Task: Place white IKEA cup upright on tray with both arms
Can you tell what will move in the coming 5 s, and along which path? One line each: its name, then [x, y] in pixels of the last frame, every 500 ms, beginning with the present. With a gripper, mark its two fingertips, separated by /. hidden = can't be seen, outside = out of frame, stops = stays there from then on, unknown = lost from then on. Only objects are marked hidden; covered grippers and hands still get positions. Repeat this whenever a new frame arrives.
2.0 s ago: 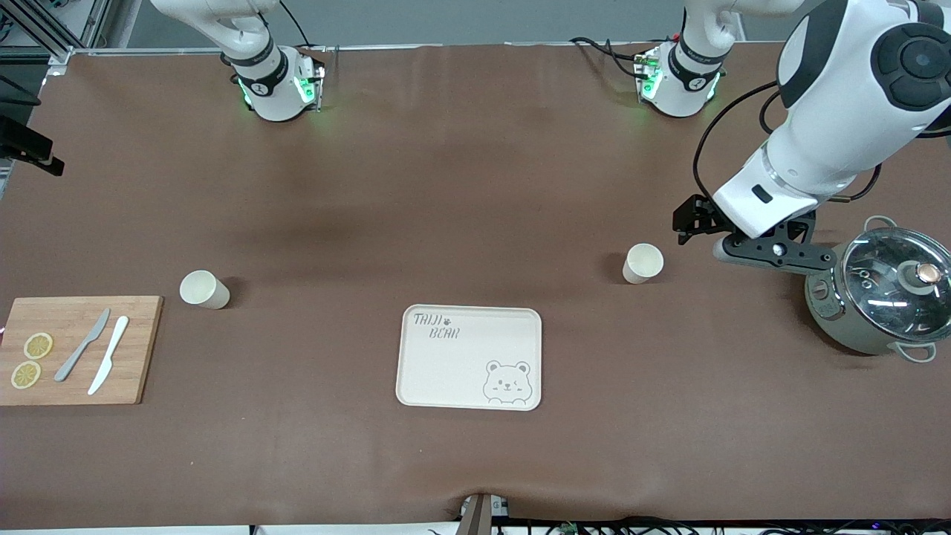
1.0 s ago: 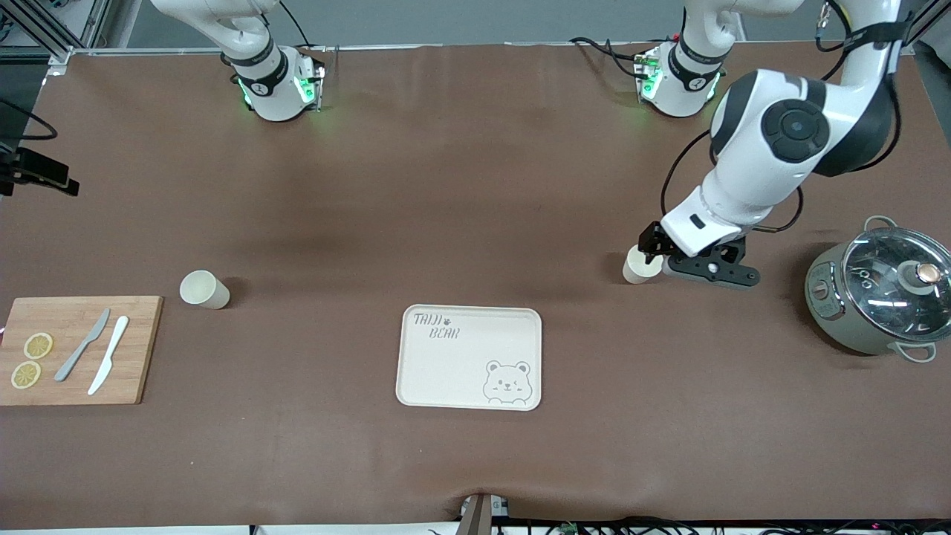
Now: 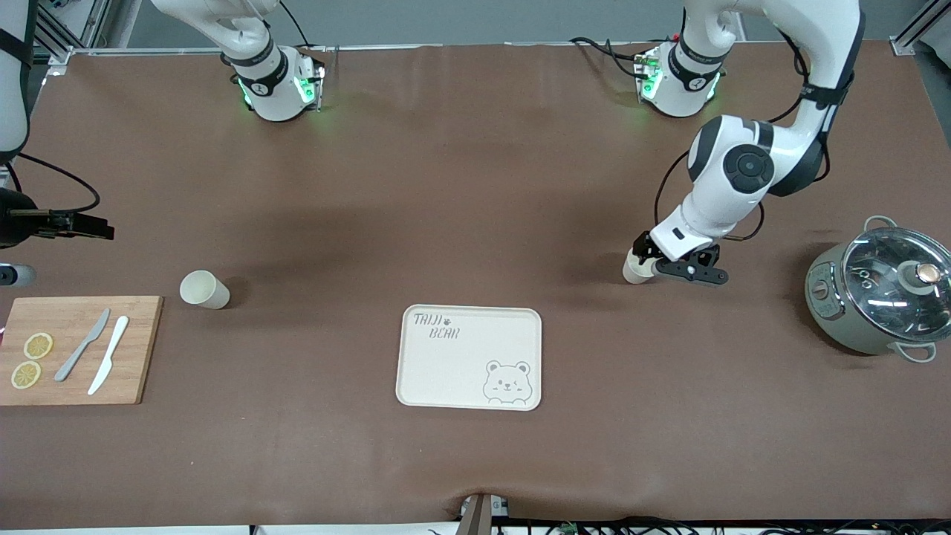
white cup: [642, 263] [642, 263] [642, 263] [642, 263] [642, 263] [640, 268] [632, 284] [600, 300] [567, 316] [535, 319] [518, 320]
robot's left gripper: [642, 262]/[683, 270] [635, 268]/[674, 276] [646, 270]/[685, 276] [644, 268]/[683, 275] [643, 269]/[664, 273] [650, 272]/[651, 272] [647, 291]/[649, 292] [616, 318]/[618, 318] [580, 331]/[582, 332] [548, 323]/[550, 323] [528, 323]/[530, 324]
robot's right gripper: [57, 232]/[111, 234] [64, 234]/[116, 235] [71, 238]/[122, 239] [75, 240]/[125, 242] [88, 249]/[137, 250] [106, 257]/[152, 258] [126, 267]/[169, 269] [143, 276]/[185, 279] [152, 282]/[190, 286] [165, 284]/[195, 288] [182, 288]/[190, 289]

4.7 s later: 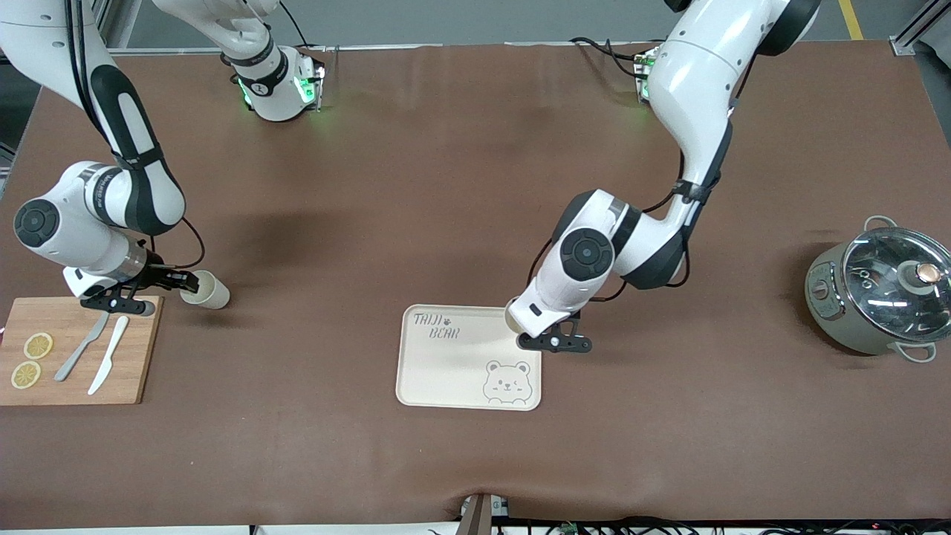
white cup: [523, 317] [514, 323] [511, 330] stops
white cup: [205, 290] [205, 290] [205, 291] [206, 293] [201, 297] [209, 300] [235, 310] [275, 316] [320, 325] [365, 333] [396, 330]
robot's left gripper: [536, 320]/[538, 320] [527, 328]/[528, 328] [524, 335]/[526, 335] [523, 336]/[525, 336] [521, 340]/[522, 341] [519, 341]/[524, 342] [504, 339]/[539, 343] [505, 337]/[547, 342] [545, 333]/[591, 338] [639, 331]/[691, 337] [683, 314]/[737, 319]
robot's right gripper: [170, 286]/[195, 289] [186, 289]/[188, 290] [188, 290]/[189, 290] [188, 293]/[189, 293] [182, 297]/[183, 297] [190, 298]/[191, 298] [218, 306]/[219, 306] [258, 309]/[259, 310] [301, 318]/[302, 318] [354, 321]/[355, 322] [389, 318]/[390, 319]

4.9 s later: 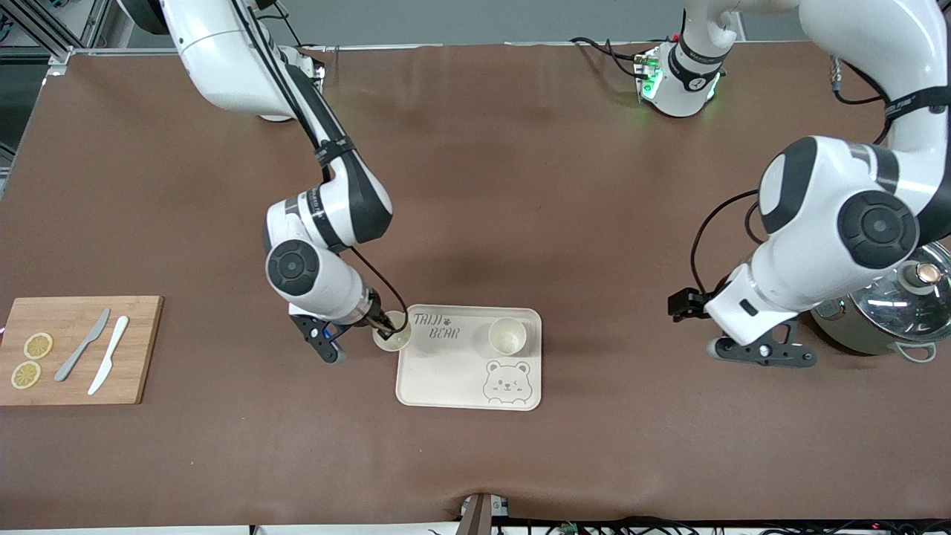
white cup: [392, 330] [412, 333] [416, 336] stops
robot's left gripper: [676, 317]/[729, 323] [718, 287]/[775, 292] [733, 272]/[793, 276] [767, 252]/[829, 253] [775, 247]/[837, 246] [772, 240]/[835, 239] [770, 239]/[833, 238] [766, 239]/[829, 238] [762, 234]/[825, 233] [746, 223]/[809, 225] [736, 220]/[798, 224]
robot's right gripper: [383, 319]/[384, 320] [405, 321]/[406, 323] [408, 326]/[409, 327] [412, 325]/[415, 329] [401, 306]/[422, 332] [372, 297]/[400, 331] [304, 291]/[338, 325] [226, 291]/[269, 316] [167, 289]/[217, 303] [103, 267]/[157, 271] [44, 243]/[101, 242]

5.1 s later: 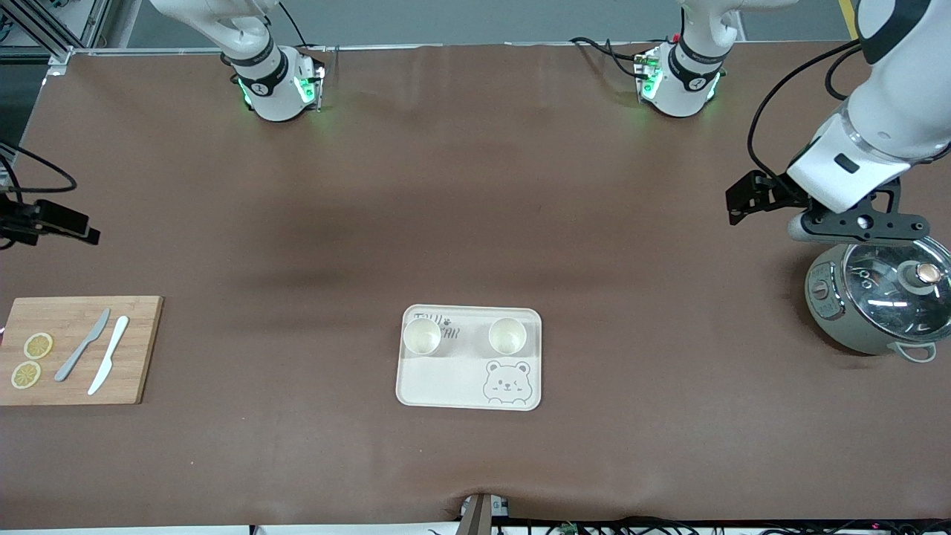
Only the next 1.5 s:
robot's right gripper: [39, 239]/[96, 239] [4, 191]/[68, 188] [4, 181]/[69, 173] [1, 168]/[66, 161]

